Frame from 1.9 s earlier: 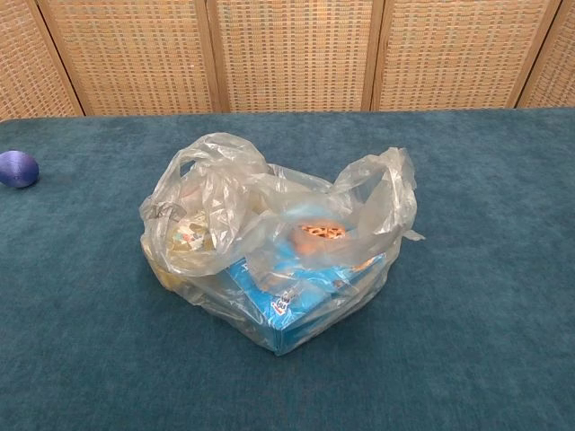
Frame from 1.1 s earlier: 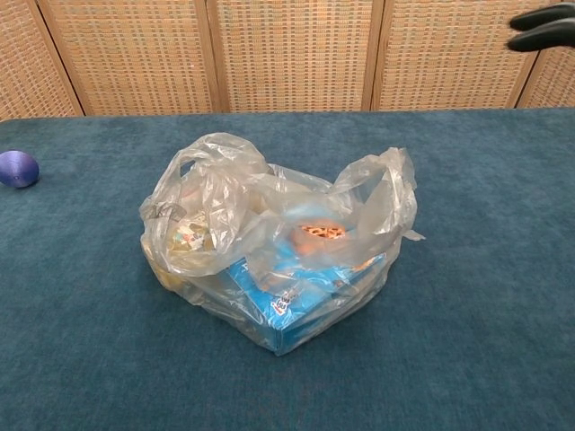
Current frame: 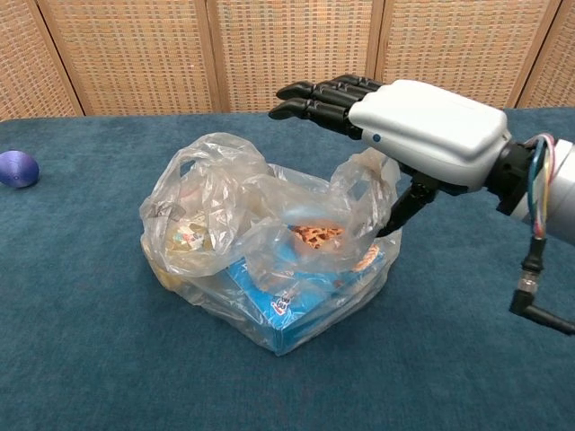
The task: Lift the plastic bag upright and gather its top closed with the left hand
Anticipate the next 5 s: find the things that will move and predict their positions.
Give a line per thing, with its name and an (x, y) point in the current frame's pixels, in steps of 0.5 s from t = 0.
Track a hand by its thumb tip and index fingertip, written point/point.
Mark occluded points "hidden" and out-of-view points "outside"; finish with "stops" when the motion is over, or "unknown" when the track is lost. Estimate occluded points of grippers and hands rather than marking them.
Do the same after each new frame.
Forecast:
translucent plastic bag of groceries: (273, 242) (272, 242) (276, 233) (284, 223) (280, 224) (287, 213) (288, 216) stops
left robot hand: outside outside outside outside outside outside outside (31, 148)/(56, 99) (119, 198)/(135, 142) (122, 183)/(185, 162) (118, 184)/(199, 168)
right robot hand: (366, 235)/(269, 114) (336, 193)/(272, 79) (342, 110)/(296, 22) (338, 79)/(285, 52) (290, 87)/(270, 18) (331, 16)/(279, 13) (333, 26)/(279, 25) (338, 23)/(283, 24) (349, 21)/(296, 22) (358, 20)/(304, 23) (358, 21)/(303, 25)

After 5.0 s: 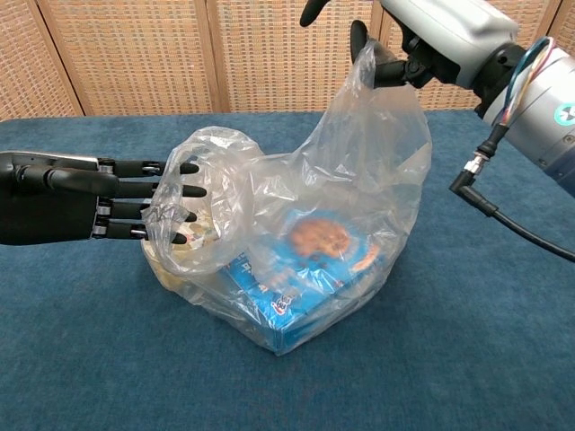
translucent plastic bag of groceries: (292, 215) (294, 213) (296, 211) (297, 205) (299, 201) (300, 195) (296, 184) (286, 177) (292, 173) (289, 171) (287, 171)
left robot hand: (118, 184)/(199, 168) (129, 147)/(225, 160) (137, 75)/(247, 157) (147, 28)/(272, 107) (158, 0)/(296, 74) (140, 0)/(303, 48) (84, 0)/(280, 0) (45, 0)/(243, 0) (115, 0)/(261, 2) (164, 0)/(298, 14) (196, 0)/(340, 13)
right robot hand: (358, 21)/(303, 25) (361, 20)/(306, 24) (367, 15)/(311, 21) (370, 9)/(313, 13) (375, 3)/(318, 5) (384, 0)/(327, 0) (387, 0)/(331, 0) (391, 0)/(335, 0) (385, 0)/(331, 0) (373, 0)/(322, 0) outside

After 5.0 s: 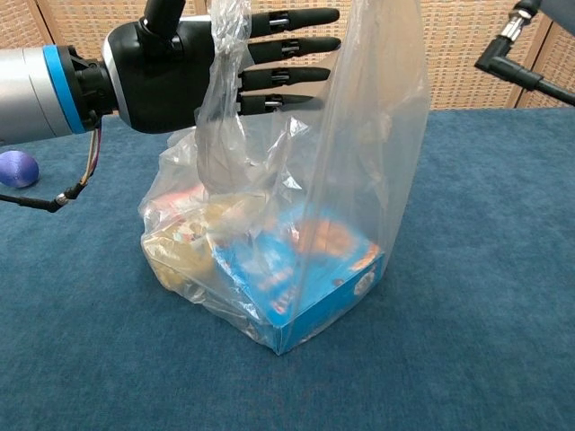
translucent plastic bag of groceries: (287, 171) (280, 172) (274, 170) (271, 168) (270, 172) (271, 174) (272, 175) (272, 174) (269, 171) stops
left robot hand: (196, 0)/(340, 13) (191, 0)/(344, 4) (151, 0)/(317, 0) (121, 0)/(296, 0) (141, 0)/(317, 0) (173, 0)/(341, 0) (192, 0)/(360, 0) (190, 0)/(365, 0) (164, 0)/(346, 0) (129, 0)/(328, 0) (131, 0)/(334, 0)

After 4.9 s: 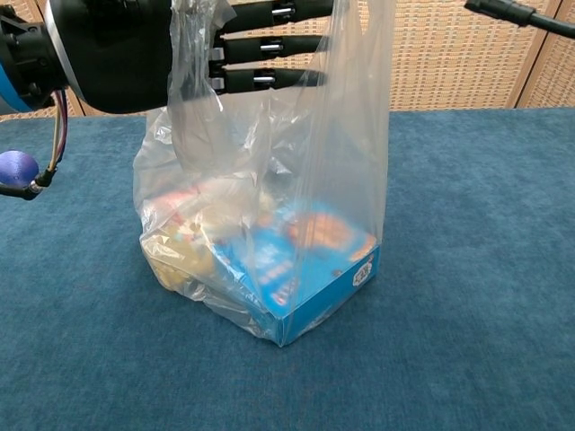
translucent plastic bag of groceries: (265, 169) (265, 168) (266, 166) (270, 166) (279, 168) (285, 169) (290, 167) stops
left robot hand: (129, 0)/(332, 0) (137, 0)/(342, 0) (159, 0)/(356, 0) (199, 0)/(382, 0) (243, 0)/(409, 0) (268, 0)/(430, 0) (291, 0)/(450, 0) (293, 0)/(451, 0) (289, 0)/(443, 0) (281, 0)/(435, 0) (273, 0)/(427, 0)

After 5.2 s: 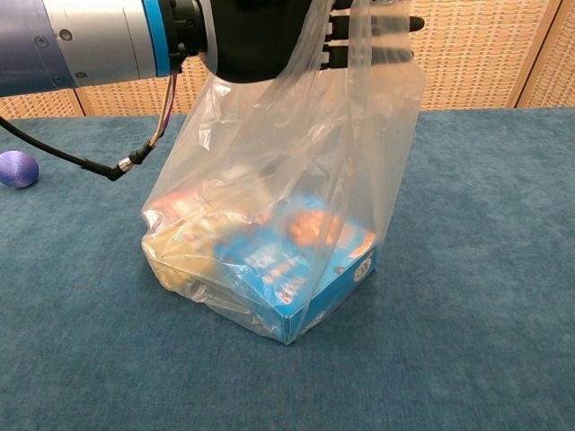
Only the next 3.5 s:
translucent plastic bag of groceries: (290, 166) (288, 164) (284, 161) (276, 159) (268, 156) (261, 154) (253, 146) (243, 133)
left robot hand: (270, 0)/(424, 0) (261, 0)/(415, 0) (253, 0)/(411, 0) (238, 0)/(398, 0) (220, 0)/(377, 0) outside outside outside

